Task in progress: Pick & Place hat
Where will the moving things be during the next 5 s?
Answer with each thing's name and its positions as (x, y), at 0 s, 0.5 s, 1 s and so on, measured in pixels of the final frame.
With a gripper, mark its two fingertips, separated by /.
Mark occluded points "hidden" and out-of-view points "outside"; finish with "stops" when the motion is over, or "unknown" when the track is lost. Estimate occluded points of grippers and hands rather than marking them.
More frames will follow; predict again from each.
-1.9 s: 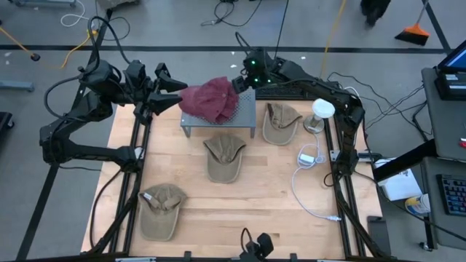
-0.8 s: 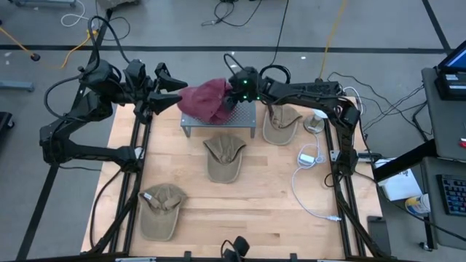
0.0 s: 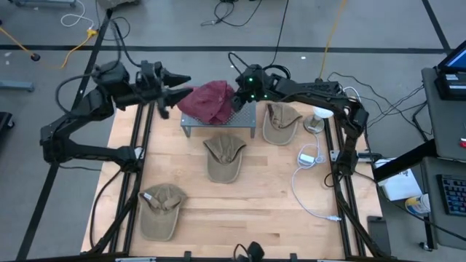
robot's left gripper: (192, 78)/(193, 89) (208, 82)/(214, 90) (211, 83)/(218, 90) (199, 89)/(207, 95) (201, 85)/(209, 91) (204, 95)/(212, 102) (199, 122)/(209, 124) (185, 138)/(199, 140) (189, 150)/(203, 152) (198, 159)/(211, 161) (203, 161)/(215, 163)
robot's right gripper: (230, 97)/(234, 93) (238, 96)/(241, 93) (238, 101)/(241, 98) (234, 101)/(237, 97) (234, 101)/(237, 97) (235, 107)/(238, 103) (239, 126)/(240, 123) (241, 143)/(242, 138) (242, 155)/(242, 150) (245, 165)/(244, 159) (246, 173)/(244, 166)

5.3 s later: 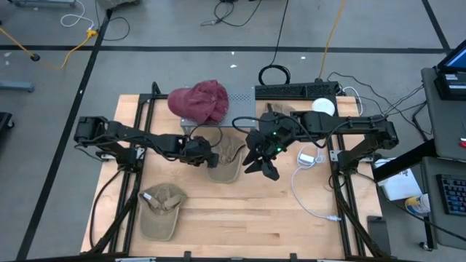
tan baseball cap: (224, 157) (225, 158) (226, 164) (225, 160) (210, 127) (191, 97) (195, 82) (199, 67) (215, 59) (228, 58) (226, 61)
robot's left gripper: (206, 162)/(217, 164) (208, 167)/(214, 168) (210, 176)/(210, 176) (209, 172)/(209, 172) (201, 144)/(201, 144) (188, 119)/(188, 119) (193, 104)/(193, 104) (209, 97)/(209, 97) (224, 89)/(224, 89) (236, 87)/(236, 87) (236, 88)/(236, 88)
robot's right gripper: (245, 172)/(243, 166) (241, 169)/(240, 162) (239, 169)/(238, 163) (234, 164)/(235, 153) (235, 176)/(234, 162) (230, 144)/(237, 130) (228, 129)/(236, 114) (227, 111)/(236, 96) (247, 101)/(253, 86) (249, 99)/(254, 86) (253, 89)/(253, 88)

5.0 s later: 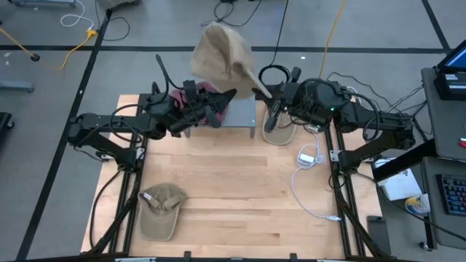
tan baseball cap: (226, 61) (245, 65) (264, 69) (265, 81) (257, 97) (254, 105) (254, 109) (236, 104) (224, 95) (203, 85) (208, 80)
robot's left gripper: (236, 88)/(236, 88) (230, 95)/(233, 99) (223, 93)/(221, 91) (221, 92)/(218, 84) (228, 88)/(225, 79) (233, 90)/(230, 82) (231, 89)/(231, 88) (226, 81)/(225, 80) (214, 73)/(213, 73) (207, 71)/(207, 71) (208, 65)/(208, 65)
robot's right gripper: (253, 89)/(253, 88) (271, 82)/(271, 82) (293, 80)/(294, 80) (297, 85)/(297, 85) (286, 98)/(286, 97) (282, 99)/(282, 99) (283, 100)/(283, 99) (287, 115)/(290, 105) (287, 134)/(290, 123) (279, 128)/(281, 116) (277, 125)/(279, 113)

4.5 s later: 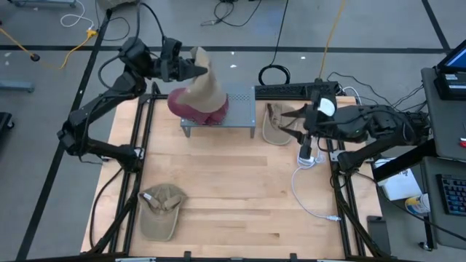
tan baseball cap: (203, 85) (208, 80) (214, 78) (224, 80) (231, 86) (233, 93) (232, 96) stops
robot's left gripper: (207, 71)/(207, 71) (208, 65)/(208, 65) (216, 65)/(216, 66) (232, 72)/(232, 73) (238, 75)/(238, 76) (241, 85)/(241, 85) (232, 84)/(232, 84) (228, 87)/(228, 87) (226, 86)/(226, 88) (222, 81)/(226, 89) (216, 78)/(221, 85)

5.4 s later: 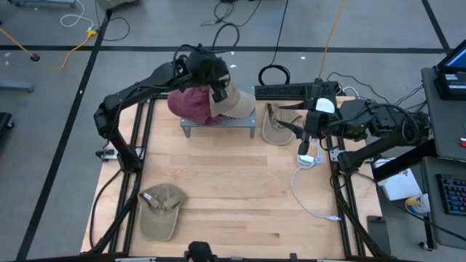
robot's left gripper: (225, 70)/(228, 78) (224, 83)/(226, 90) (224, 88)/(226, 94) (221, 79)/(228, 89) (221, 90)/(226, 99) (213, 96)/(216, 103) (211, 102)/(213, 110) (209, 107)/(211, 117) (209, 106)/(211, 115) (211, 99)/(213, 109) (210, 97)/(213, 106)
robot's right gripper: (276, 121)/(279, 109) (276, 121)/(278, 109) (276, 121)/(278, 109) (276, 121)/(278, 109) (276, 111)/(281, 103) (273, 118)/(280, 118) (274, 126)/(282, 127) (278, 131)/(287, 134) (287, 134)/(294, 137) (291, 134)/(297, 138) (288, 128)/(293, 131)

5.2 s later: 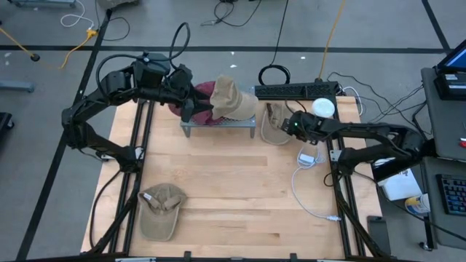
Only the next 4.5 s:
tan baseball cap: (279, 123) (277, 124) (275, 125) (274, 143) (272, 158) (266, 164) (263, 144) (258, 115) (262, 88) (256, 76)
robot's left gripper: (210, 97)/(213, 106) (210, 97)/(213, 106) (210, 98)/(214, 106) (210, 98)/(214, 106) (210, 98)/(214, 106) (210, 100)/(214, 107) (210, 101)/(214, 107) (209, 102)/(213, 104) (206, 93)/(212, 93) (211, 85)/(215, 80)
robot's right gripper: (288, 130)/(294, 133) (284, 132)/(289, 134) (285, 134)/(285, 134) (288, 145)/(289, 145) (286, 167)/(286, 167) (282, 172)/(282, 172) (285, 151)/(285, 151) (287, 121)/(287, 121) (291, 92)/(291, 91) (279, 80)/(279, 80)

